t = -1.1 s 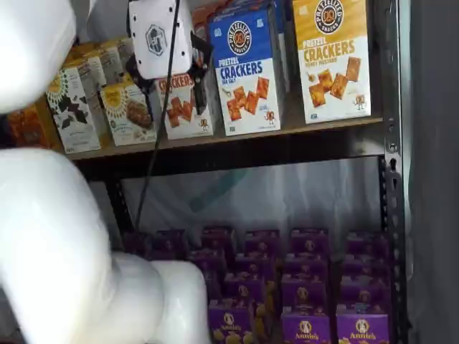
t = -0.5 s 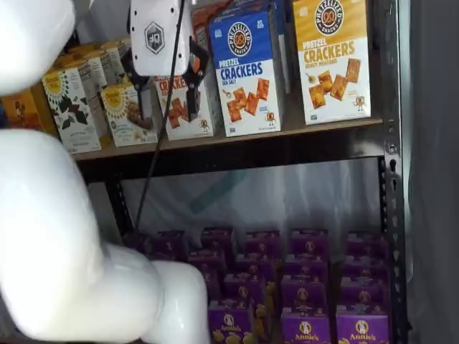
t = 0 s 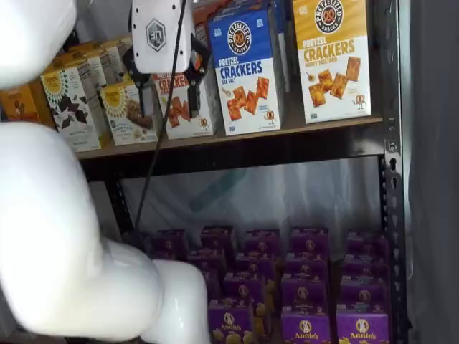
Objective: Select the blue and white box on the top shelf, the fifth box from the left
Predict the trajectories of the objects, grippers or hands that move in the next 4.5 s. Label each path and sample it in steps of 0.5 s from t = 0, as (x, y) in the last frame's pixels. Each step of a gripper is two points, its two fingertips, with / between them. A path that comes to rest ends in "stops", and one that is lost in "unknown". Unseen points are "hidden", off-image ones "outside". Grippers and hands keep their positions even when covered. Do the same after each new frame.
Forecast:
robot gripper: (143, 118)/(192, 118) (144, 120)/(193, 120) (146, 123)/(196, 122) (150, 125)/(199, 122) (153, 126)/(202, 121) (153, 127)/(202, 122) (155, 128)/(203, 124) (157, 128)/(204, 123) (158, 128)/(206, 124) (161, 122)/(208, 118)

